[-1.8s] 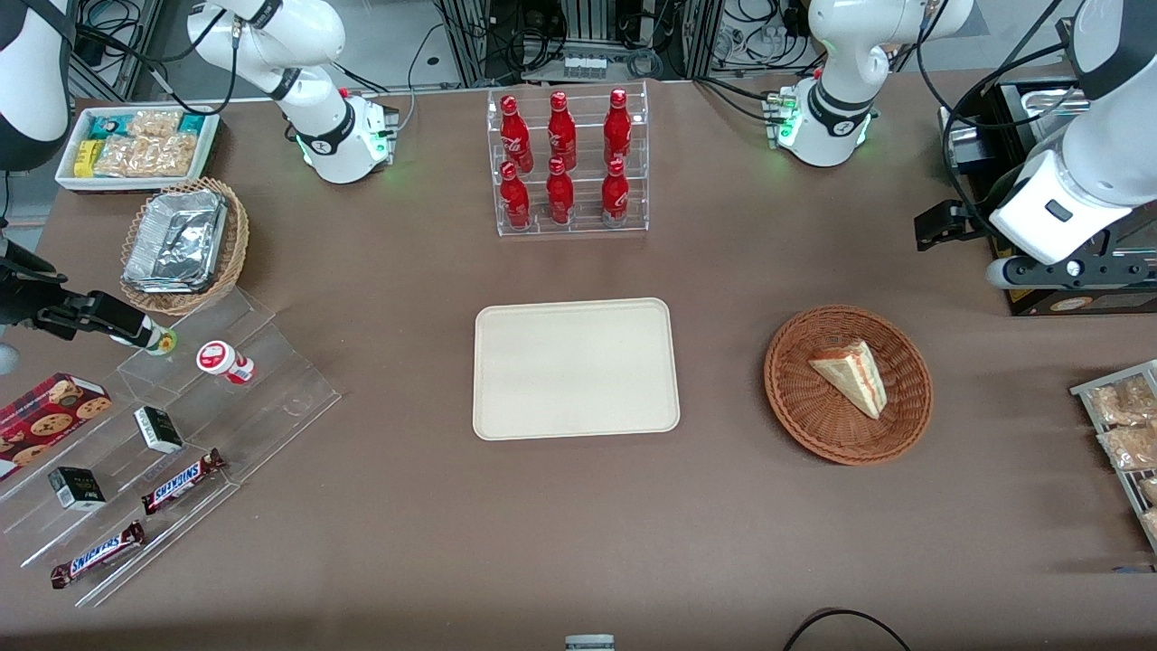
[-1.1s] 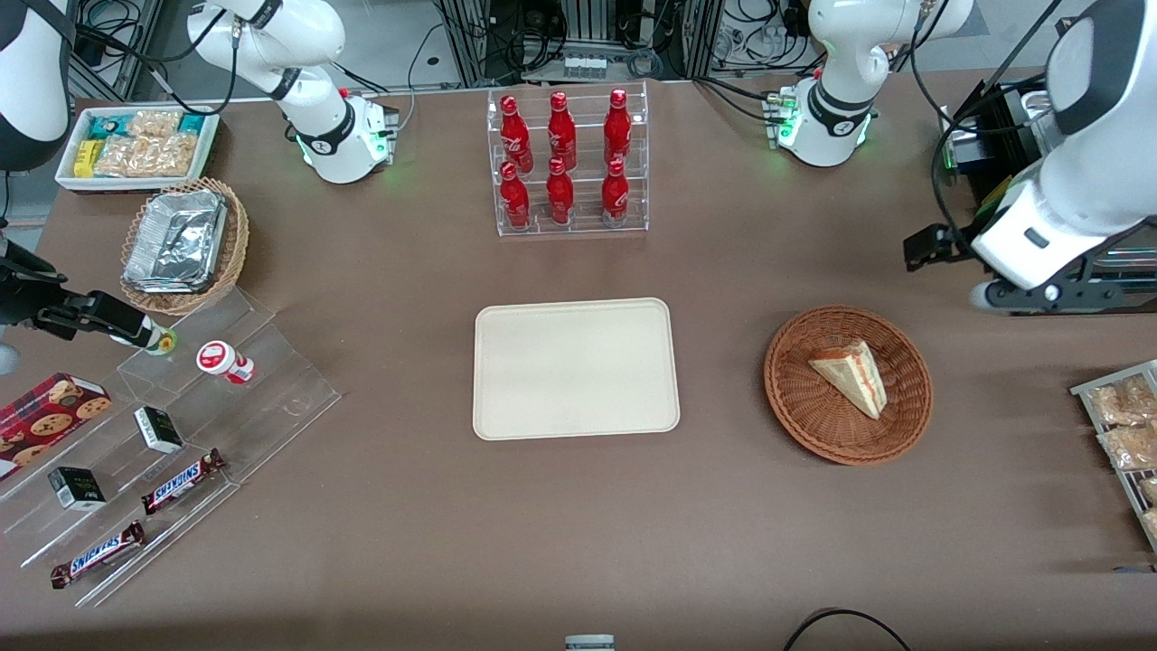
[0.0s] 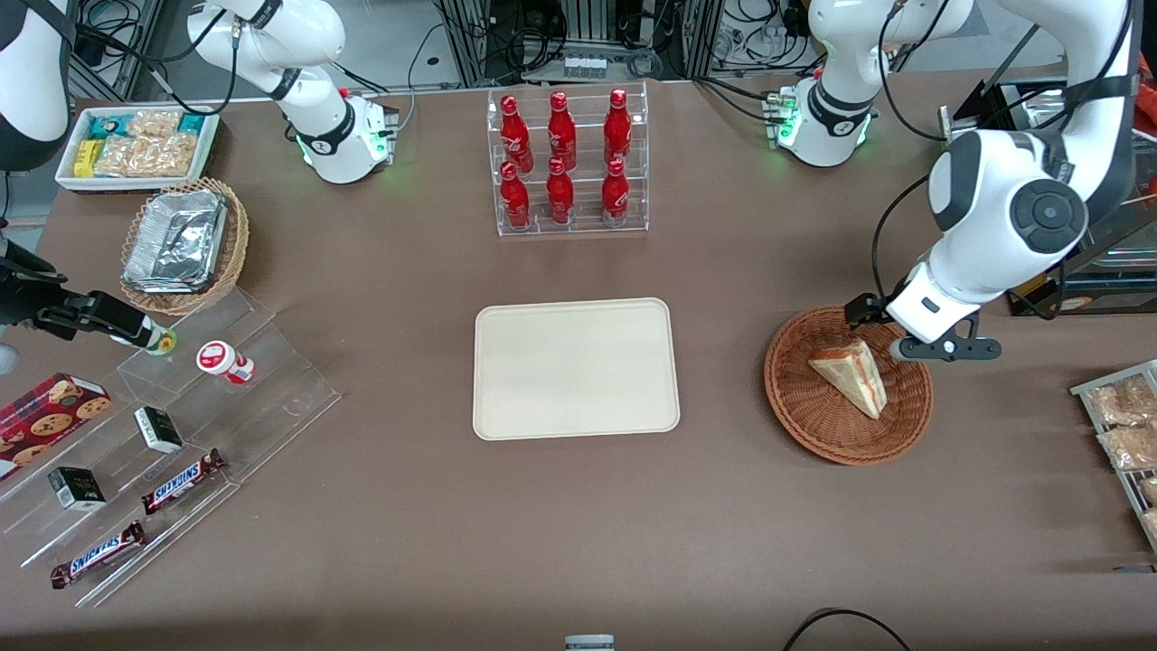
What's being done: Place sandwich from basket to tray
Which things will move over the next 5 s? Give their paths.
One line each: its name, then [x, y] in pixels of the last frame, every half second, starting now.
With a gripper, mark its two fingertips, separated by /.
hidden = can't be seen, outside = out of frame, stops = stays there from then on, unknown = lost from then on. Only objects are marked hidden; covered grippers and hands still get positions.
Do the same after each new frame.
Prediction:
triangular sandwich: [853, 376] [853, 376] [853, 376] [853, 376] [853, 376] [853, 376] [853, 376] [850, 375] [826, 370] [778, 368] [702, 370]
gripper: [854, 326]/[911, 327] [856, 333]/[910, 330] [858, 349]/[904, 327] [856, 363]/[891, 330] [849, 373]/[880, 339] [840, 378]/[870, 344] [839, 374]/[859, 350] [845, 363]/[853, 354] [835, 349]/[842, 345] [775, 343]/[783, 341] [696, 343]/[704, 341]

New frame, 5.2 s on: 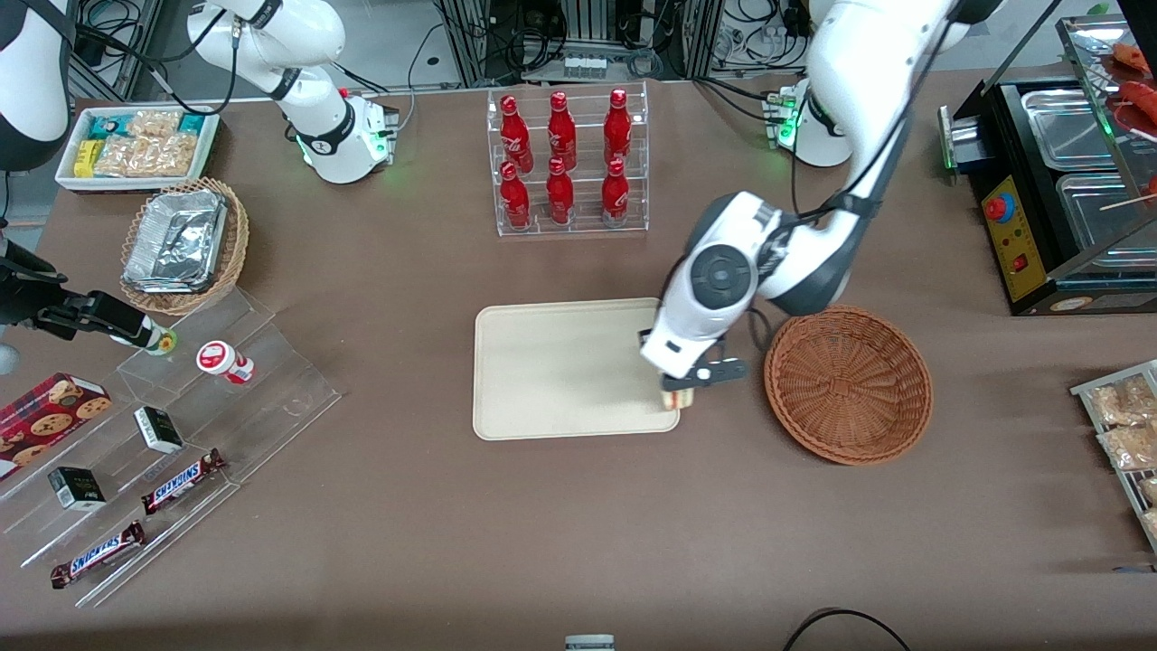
triangular sandwich: [674, 371] [612, 367] [586, 363] stops
gripper: [669, 346]/[677, 344] [604, 344]/[612, 343] [579, 342]/[586, 341] [579, 343]/[586, 341] [573, 345]/[588, 341] [553, 349]/[600, 337] [564, 346]/[617, 334] [635, 359]/[692, 345] [740, 352]/[802, 350] [836, 314]/[902, 319] [875, 268]/[945, 273]

